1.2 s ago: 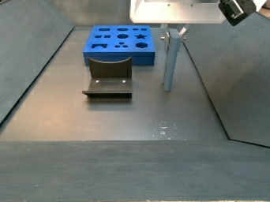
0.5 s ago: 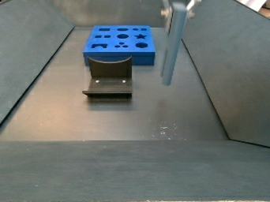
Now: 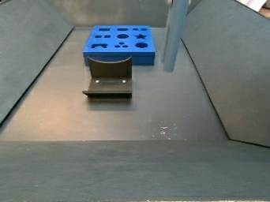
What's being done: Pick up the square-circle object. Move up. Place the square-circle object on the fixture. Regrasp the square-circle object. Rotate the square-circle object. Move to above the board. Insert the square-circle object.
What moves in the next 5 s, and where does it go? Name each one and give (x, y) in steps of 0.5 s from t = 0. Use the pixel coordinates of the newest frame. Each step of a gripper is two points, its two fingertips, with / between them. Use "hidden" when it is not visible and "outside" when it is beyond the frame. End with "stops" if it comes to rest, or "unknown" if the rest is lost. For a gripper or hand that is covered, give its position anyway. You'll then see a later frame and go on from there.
light blue square-circle peg: (174, 31) (175, 18) hidden hidden hidden hidden hidden (146, 3) (145, 5) (146, 7) (144, 9)
gripper: (166, 2)/(189, 4) outside outside outside outside outside outside outside outside outside outside

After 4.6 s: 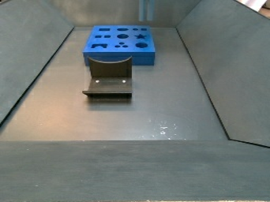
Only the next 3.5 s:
light blue square-circle peg: (146, 8) (144, 9) (142, 10) (142, 11) (140, 12) (140, 12) (141, 13) (140, 18)
gripper: outside outside outside outside outside outside outside/(145, 0) (143, 8)/(143, 11)

